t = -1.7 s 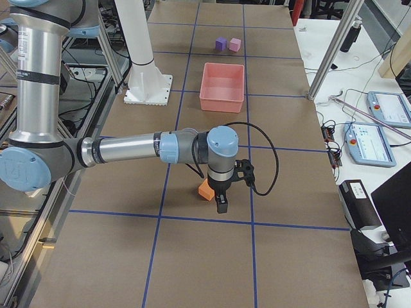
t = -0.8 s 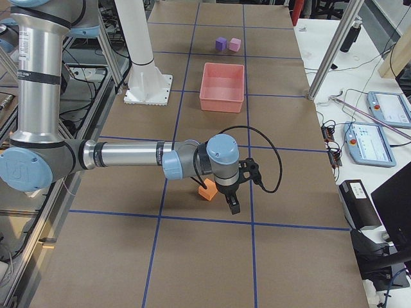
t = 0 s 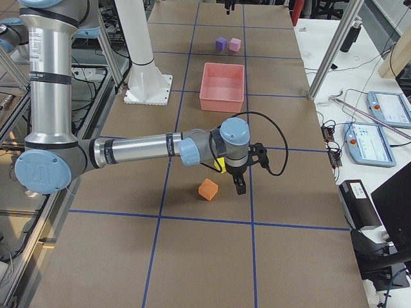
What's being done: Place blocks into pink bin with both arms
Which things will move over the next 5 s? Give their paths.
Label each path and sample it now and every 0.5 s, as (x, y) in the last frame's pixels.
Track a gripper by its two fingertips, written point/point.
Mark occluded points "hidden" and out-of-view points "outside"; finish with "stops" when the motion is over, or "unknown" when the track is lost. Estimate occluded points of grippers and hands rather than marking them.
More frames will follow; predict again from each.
purple block: (221, 44) (221, 44) (221, 44) (221, 44) (221, 45) (221, 53) (220, 61) (219, 68) (218, 75) (216, 82) (216, 85)
robot's left gripper: (232, 11)/(227, 15) (230, 24)/(225, 28) (226, 34)/(222, 39) (222, 39)/(217, 44) (221, 42)/(217, 46) (219, 42)/(217, 45) (219, 54)/(218, 58) (218, 64)/(218, 69) (221, 42)/(219, 49) (236, 16)/(229, 23) (240, 9)/(233, 14)
robot's right gripper: (233, 171)/(240, 191) (237, 164)/(242, 181) (237, 162)/(242, 180) (237, 162)/(242, 180) (237, 162)/(242, 180) (237, 162)/(242, 180) (237, 162)/(242, 180) (235, 160)/(240, 177) (233, 148)/(241, 164) (227, 142)/(237, 156) (223, 148)/(233, 161)

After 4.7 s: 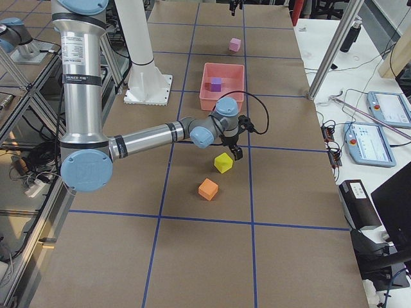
yellow block: (223, 163) (224, 160) (224, 156) (225, 152) (224, 129) (223, 106) (223, 86) (225, 89) (228, 93) stops
robot's left gripper: (239, 10)/(232, 16) (240, 9)/(233, 14) (240, 9)/(233, 14) (240, 9)/(233, 15) (240, 10)/(234, 16) (243, 15)/(238, 21) (245, 18)/(241, 24) (245, 24)/(240, 30) (241, 35)/(237, 41) (237, 41)/(233, 47) (234, 44)/(232, 47)
robot's right gripper: (226, 146)/(236, 159) (221, 151)/(231, 163) (219, 156)/(229, 168) (224, 145)/(229, 154) (234, 104)/(236, 113) (229, 81)/(229, 88) (224, 75)/(223, 84) (225, 75)/(225, 85) (232, 85)/(236, 97) (234, 98)/(239, 111) (234, 112)/(241, 125)

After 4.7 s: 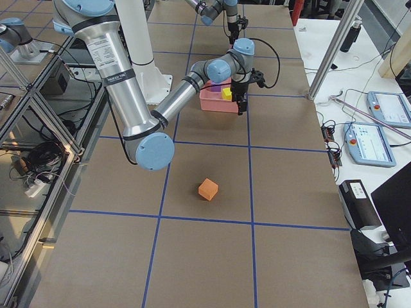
pink block: hidden hidden (229, 45) (231, 64) (232, 79) stops
orange block: (208, 189) (208, 189) (208, 189) (208, 189) (208, 189) (208, 189) (208, 189) (212, 182) (218, 170) (223, 155) (220, 126)
robot's left gripper: (236, 43)/(233, 48) (232, 42)/(229, 45) (229, 43)/(228, 46) (226, 57)/(226, 61) (227, 56)/(226, 63) (228, 48)/(225, 54) (232, 37)/(226, 43) stops
robot's right gripper: (234, 102)/(240, 115) (233, 120)/(241, 134) (227, 146)/(236, 160) (227, 166)/(238, 181) (224, 171)/(236, 186) (215, 172)/(229, 185) (208, 174)/(222, 187) (203, 182)/(217, 195) (207, 183)/(216, 192) (225, 148)/(230, 158) (238, 100)/(239, 109)

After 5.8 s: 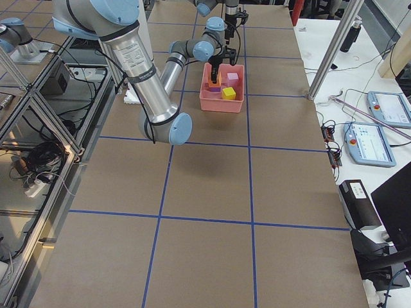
orange block: (215, 80) (212, 88) (210, 96) stops
robot's left gripper: (231, 38)/(227, 45) (231, 39)/(227, 45) (231, 37)/(227, 44) (237, 20)/(231, 26) outside/(232, 3) outside outside outside stops
robot's right gripper: (216, 76)/(215, 83) (208, 76)/(207, 86) (219, 83)/(220, 94) (233, 110)/(239, 124) (235, 152)/(245, 169) (227, 176)/(236, 196) (226, 178)/(234, 199) stops

